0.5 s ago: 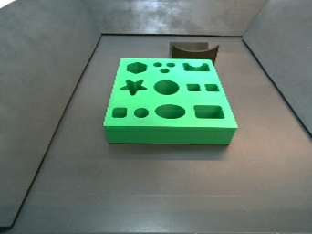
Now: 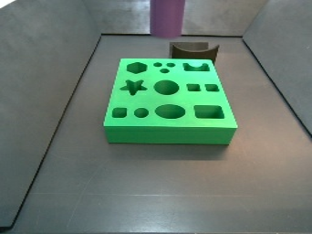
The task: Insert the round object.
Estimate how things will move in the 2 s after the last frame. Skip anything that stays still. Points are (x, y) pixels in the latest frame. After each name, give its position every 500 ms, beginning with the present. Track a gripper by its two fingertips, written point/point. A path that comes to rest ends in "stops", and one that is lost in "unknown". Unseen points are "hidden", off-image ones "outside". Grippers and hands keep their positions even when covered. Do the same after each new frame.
purple cylinder: (167, 6) (166, 30) (167, 44) (168, 57) (169, 65)
robot gripper: outside (150, 25)/(183, 26) (152, 40)/(184, 41) (154, 54)/(184, 55) (155, 63)/(185, 64)

